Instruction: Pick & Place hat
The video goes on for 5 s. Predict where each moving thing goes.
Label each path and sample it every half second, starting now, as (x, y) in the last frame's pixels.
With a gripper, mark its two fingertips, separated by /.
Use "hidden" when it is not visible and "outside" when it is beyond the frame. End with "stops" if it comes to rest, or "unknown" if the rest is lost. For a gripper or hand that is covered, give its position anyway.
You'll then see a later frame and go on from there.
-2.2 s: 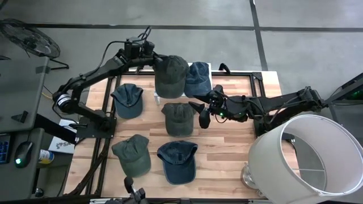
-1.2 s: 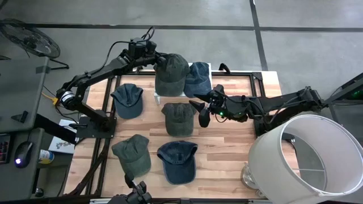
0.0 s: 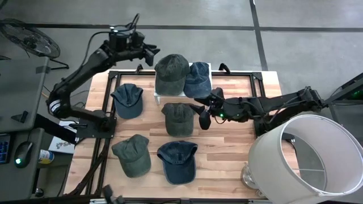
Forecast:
robot's left gripper: (156, 47)/(159, 49) (147, 59)/(150, 63) (148, 76)/(152, 80) (153, 84)/(156, 88) (156, 86)/(159, 90) (157, 87)/(160, 92) stops
robot's right gripper: (190, 106)/(194, 100) (194, 116)/(198, 112) (196, 133)/(200, 131) (201, 140)/(204, 140) (202, 143)/(203, 136) (200, 149)/(198, 142) (198, 151)/(196, 143) (198, 149)/(196, 142) (197, 151)/(195, 145) (195, 149)/(195, 149) (187, 148)/(187, 148)

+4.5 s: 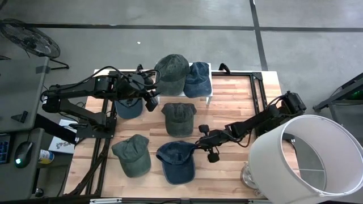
navy blue cap: (177, 162) (173, 161) (171, 156) (169, 144) (170, 141) (170, 140) (171, 139) (172, 141) (172, 142) (170, 142) (171, 139)
robot's left gripper: (157, 87)/(160, 91) (158, 89)/(161, 93) (160, 90)/(163, 95) (166, 88)/(169, 93) (166, 80)/(167, 85) (167, 98)/(168, 102) (170, 111)/(169, 117) (170, 116)/(169, 122) (171, 121)/(169, 126) (171, 121)/(171, 121) (172, 119)/(172, 119)
robot's right gripper: (195, 149)/(195, 149) (187, 148)/(187, 148) (179, 148)/(179, 148) (176, 137)/(176, 137) (177, 122)/(178, 122) (180, 133)/(180, 133) (179, 131)/(179, 131) (178, 130)/(178, 130) (177, 130)/(177, 129) (177, 130)/(177, 130) (177, 125)/(177, 123)

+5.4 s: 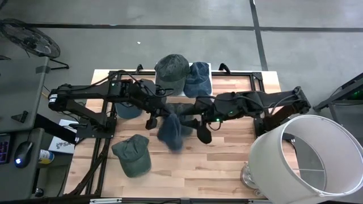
navy blue cap: (171, 132) (172, 135) (170, 120) (171, 135) (169, 131) (171, 130) (179, 104) (185, 81) (189, 69) (192, 71) (195, 74)
robot's left gripper: (172, 114)/(172, 114) (174, 114)/(174, 114) (172, 121)/(172, 121) (172, 124)/(172, 124) (173, 125)/(173, 125) (173, 119)/(171, 125) (158, 98)/(156, 107) (156, 98)/(155, 107) (155, 101)/(153, 110) (152, 98)/(152, 106) (152, 98)/(152, 106)
robot's right gripper: (181, 123)/(181, 115) (181, 124)/(183, 113) (176, 130)/(178, 120) (175, 133)/(176, 124) (176, 129)/(176, 128) (176, 124)/(176, 124) (183, 102)/(183, 102) (193, 76)/(193, 76) (198, 61)/(198, 61) (197, 62)/(197, 62) (200, 66)/(200, 66)

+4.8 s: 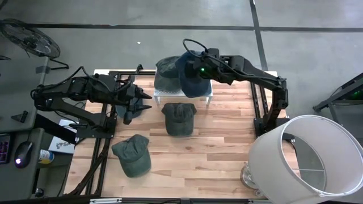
robot's right gripper: (199, 66)/(199, 66) (200, 68)/(200, 68) (198, 68)/(198, 68) (194, 67)/(194, 67) (196, 65)/(196, 65) (195, 66)/(195, 66) (194, 67)/(194, 67) (193, 67)/(195, 67) (191, 63)/(199, 63) (181, 70)/(188, 66) (176, 99)/(180, 90)

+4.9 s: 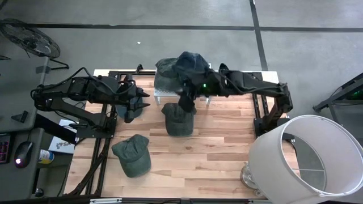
green cap: (133, 155) (133, 155) (133, 155) (133, 155) (133, 155) (133, 155) (133, 155) (132, 155) (132, 155) (135, 158) (138, 161)
robot's left gripper: (150, 96)/(150, 104) (140, 107)/(142, 113) (133, 120)/(138, 124) (127, 133)/(134, 135) (125, 141)/(131, 142) (124, 138)/(131, 138) (125, 139)/(132, 139) (124, 141)/(130, 142) (124, 142)/(126, 142) (125, 142)/(127, 143) (135, 143)/(137, 144)
robot's right gripper: (175, 93)/(180, 85) (176, 109)/(180, 99) (182, 108)/(187, 101) (185, 114)/(190, 105) (191, 122)/(195, 112) (192, 124)/(195, 115) (192, 124)/(195, 115) (192, 126)/(196, 117) (196, 127)/(200, 117) stops

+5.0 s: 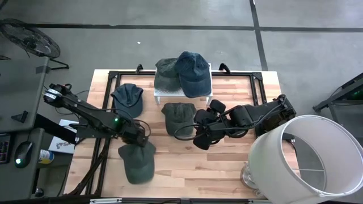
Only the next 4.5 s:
green cap: (138, 161) (143, 154) (148, 142) (152, 135) (153, 130) (156, 113) (161, 92) (161, 84) (162, 79) (163, 74)
robot's left gripper: (135, 143)/(137, 144) (139, 136)/(141, 136) (144, 132)/(146, 132) (147, 129)/(149, 129) (147, 124)/(149, 125) (150, 102)/(151, 103) (154, 80)/(155, 81) (154, 67)/(155, 68) (154, 59)/(154, 60) (158, 58)/(159, 59)
robot's right gripper: (195, 127)/(200, 117) (193, 127)/(197, 117) (193, 127)/(197, 117) (191, 125)/(195, 115) (191, 125)/(195, 115) (190, 124)/(194, 114) (188, 118)/(193, 109) (184, 110)/(190, 101) (184, 103)/(190, 95) (184, 100)/(191, 92)

